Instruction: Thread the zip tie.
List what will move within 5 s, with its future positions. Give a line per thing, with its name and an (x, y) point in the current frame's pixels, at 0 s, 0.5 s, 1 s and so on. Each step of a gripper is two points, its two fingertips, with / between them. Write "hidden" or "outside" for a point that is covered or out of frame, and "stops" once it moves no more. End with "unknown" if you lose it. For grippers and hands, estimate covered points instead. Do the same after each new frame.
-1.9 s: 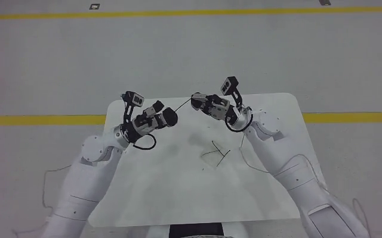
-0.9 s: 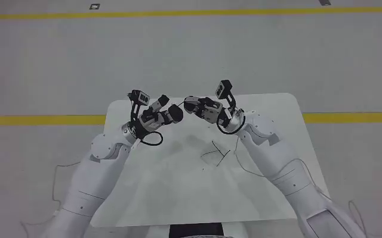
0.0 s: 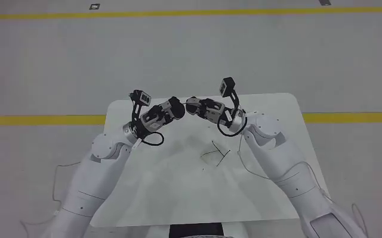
black zip tie: (175, 106) (177, 109) (175, 108) (175, 110) (170, 119) (167, 129) stops
robot's left gripper: (184, 106)/(176, 98) (184, 107)/(180, 102) (183, 107)/(182, 107) (180, 109)/(180, 109) (170, 122)/(170, 122) (170, 132)/(170, 131) stops
robot's right gripper: (186, 100)/(186, 101) (186, 101)/(186, 101) (186, 102)/(186, 102) (193, 94)/(190, 106) (204, 101)/(195, 128) (204, 101)/(197, 128) (192, 110)/(189, 130) (185, 120)/(184, 129) (179, 126)/(179, 133) (176, 128)/(176, 130) (177, 128)/(177, 129)

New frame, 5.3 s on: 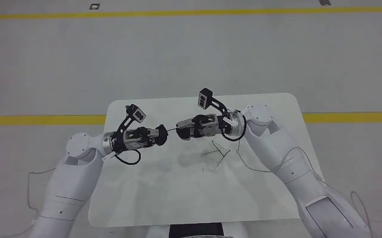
robot's left gripper: (168, 132)/(168, 132) (168, 132)/(168, 132) (168, 132)/(168, 132) (169, 131)/(169, 131) (171, 136)/(158, 122) (172, 136)/(156, 120) (173, 132)/(165, 123) (173, 131)/(167, 124) (172, 130)/(168, 125) (173, 129)/(170, 125) (172, 128)/(172, 127)
robot's right gripper: (177, 126)/(177, 130) (175, 126)/(175, 133) (175, 129)/(175, 129) (176, 128)/(176, 128) (176, 127)/(176, 128) (179, 121)/(179, 121) (178, 123)/(178, 123) (177, 126)/(177, 126) (175, 127)/(175, 127) stops

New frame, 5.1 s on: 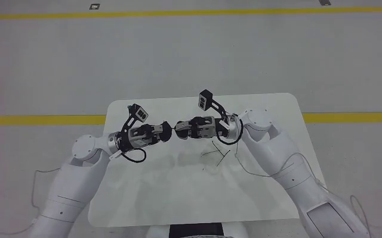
black zip tie: (165, 130) (165, 130) (164, 131) (162, 132) (159, 134) (141, 130) (134, 129) stops
robot's left gripper: (172, 128)/(172, 127) (172, 127)/(171, 127) (172, 127)/(171, 127) (168, 128)/(168, 128) (166, 130)/(166, 130) (145, 125)/(145, 125) (141, 124)/(141, 124) stops
robot's right gripper: (174, 128)/(174, 129) (174, 129)/(174, 129) (173, 130)/(173, 130) (187, 110)/(187, 132) (197, 106)/(199, 130) (197, 107)/(200, 130) (199, 138)/(220, 142) (197, 148)/(221, 139) (202, 152)/(224, 130) (208, 162)/(219, 132) (206, 170)/(215, 140)

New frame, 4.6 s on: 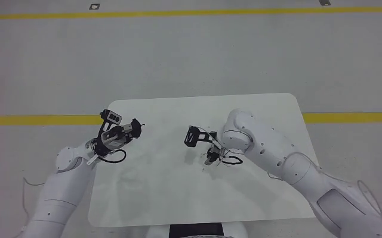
robot's right gripper: (207, 166)/(216, 135) (205, 170)/(214, 140) (205, 168)/(213, 137) (210, 158)/(213, 143) (210, 158)/(212, 147) (209, 157)/(212, 147) (210, 155)/(211, 148) (209, 154)/(211, 146) (211, 154)/(213, 145) (212, 152)/(213, 149) (214, 151)/(214, 150)

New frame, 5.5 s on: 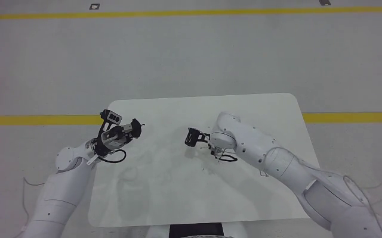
black zip tie: (134, 129) (134, 129) (134, 129) (137, 129) (150, 130) (157, 129) stops
black zip tie: (209, 148) (203, 145) (196, 141) (189, 134) (179, 119) (170, 116) stops
robot's left gripper: (141, 124)/(141, 124) (141, 124)/(141, 124) (141, 124)/(141, 124) (142, 124)/(142, 124) (155, 126)/(155, 126) (162, 124)/(162, 124) stops
robot's right gripper: (214, 149)/(214, 149) (208, 145)/(208, 145) (191, 141)/(191, 141) (191, 141)/(191, 140) (178, 122)/(178, 122) (170, 120)/(170, 119) (170, 116)/(170, 116) stops

